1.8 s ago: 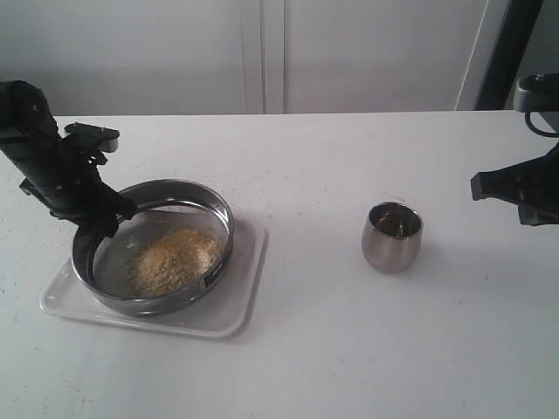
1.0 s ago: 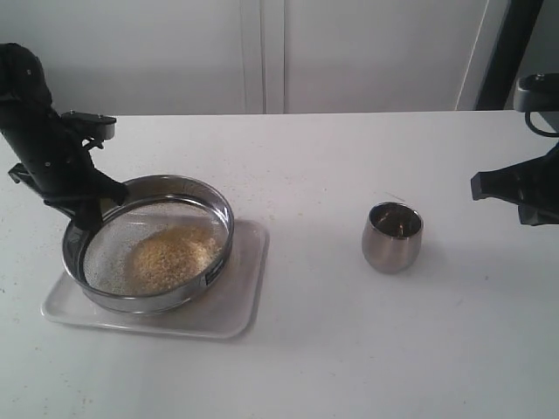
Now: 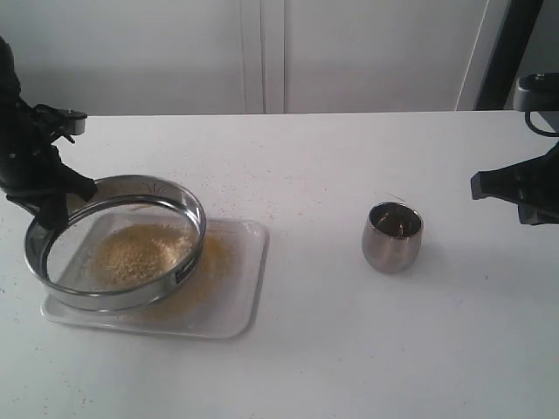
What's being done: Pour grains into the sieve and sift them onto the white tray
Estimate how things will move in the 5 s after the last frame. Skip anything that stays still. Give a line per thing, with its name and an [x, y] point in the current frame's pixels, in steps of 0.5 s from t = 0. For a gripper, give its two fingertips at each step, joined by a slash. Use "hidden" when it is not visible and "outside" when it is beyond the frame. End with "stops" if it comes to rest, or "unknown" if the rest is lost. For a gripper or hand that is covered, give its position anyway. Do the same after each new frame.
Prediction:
round metal sieve: [115, 243] [118, 227] [118, 251] [116, 235] [133, 237] [139, 238] [138, 239] [112, 230] [124, 240] [115, 232] [109, 229]
robot's left gripper: [57, 219]/[64, 220] [59, 207]/[67, 207] [62, 219]/[69, 220] [57, 218]/[64, 219] [58, 221]/[66, 220] [70, 217]/[77, 218] [90, 224]/[96, 225] [47, 207]/[54, 208] [65, 201]/[72, 202] [86, 223]/[93, 223] [41, 221]/[49, 221]
robot's right gripper: [526, 214]/[526, 214] [526, 214]/[526, 214] [526, 214]/[526, 214] [526, 214]/[526, 214] [526, 213]/[526, 213] [525, 211]/[525, 211] [525, 211]/[525, 211] [523, 206]/[523, 206] [522, 204]/[522, 204] stops

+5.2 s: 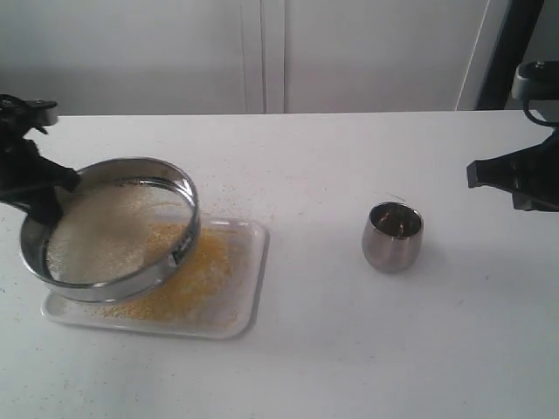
round metal sieve: [110, 230] [133, 240] [148, 244] [131, 222] [108, 219] [132, 249] [137, 217] [124, 245] [126, 255] [128, 230] [131, 226]
robot's left gripper: [62, 215]/[69, 215] [71, 227]/[78, 228] [69, 224]/[77, 224] [68, 209]/[75, 209] [99, 218]/[106, 218] [68, 212]/[75, 213] [83, 196]/[90, 196] [78, 218]/[83, 220] [79, 207]/[87, 208] [71, 204]/[79, 204] [81, 209]/[88, 209]
robot's right gripper: [521, 200]/[521, 200] [520, 200]/[521, 200] [520, 200]/[521, 200] [520, 200]/[521, 200] [519, 198]/[519, 198] [518, 195]/[518, 195] [518, 194]/[518, 194] [517, 192]/[517, 192] stops

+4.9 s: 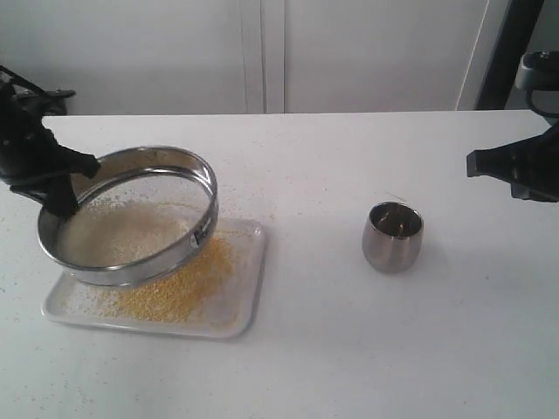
round metal sieve: [128, 216] [142, 266] [109, 234] [110, 229] [133, 240] [120, 219] [114, 234] [124, 237] [112, 223] [104, 230] [101, 239]
robot's left gripper: [74, 207]/[81, 207] [82, 226]/[89, 227] [73, 215]/[80, 217] [75, 184]/[82, 184] [75, 192]/[82, 194] [93, 221]/[100, 223] [62, 217]/[69, 219] [74, 218]/[81, 219] [75, 219]/[82, 221] [63, 207]/[71, 209] [39, 227]/[47, 228]

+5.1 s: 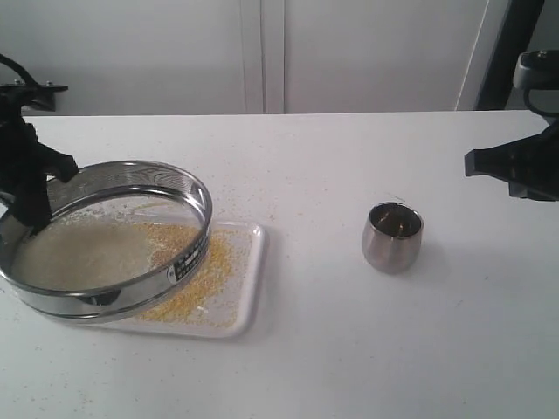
round metal sieve: [101, 241] [128, 251] [192, 271] [273, 323] [328, 339] [339, 333] [344, 329] stops
robot's left gripper: [45, 216]/[53, 217] [63, 213]/[71, 215] [137, 223]/[144, 226] [218, 257]/[224, 261] [266, 285]/[273, 288] [278, 284]/[285, 286] [279, 282]/[286, 284] [274, 277]/[299, 284] [271, 270]/[296, 278] [255, 250]/[280, 260] [180, 239]/[183, 241]

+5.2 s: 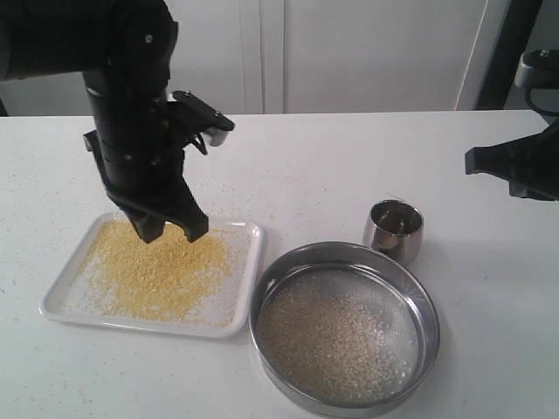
robot's left gripper: [157, 229]/[160, 231] [81, 194]/[84, 195] [43, 238]/[47, 239] [67, 197]/[71, 199] [27, 206]/[31, 208] [8, 232]/[12, 233] outside outside outside outside outside

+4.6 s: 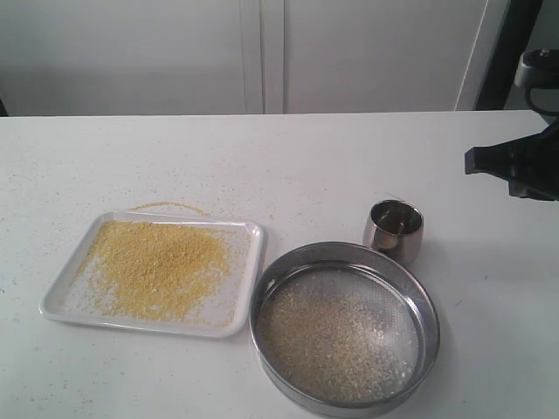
robot's right gripper: [516, 187]/[516, 187] [516, 187]/[516, 187] [516, 187]/[516, 187] [516, 187]/[516, 187] [522, 176]/[522, 176] outside outside outside outside outside outside

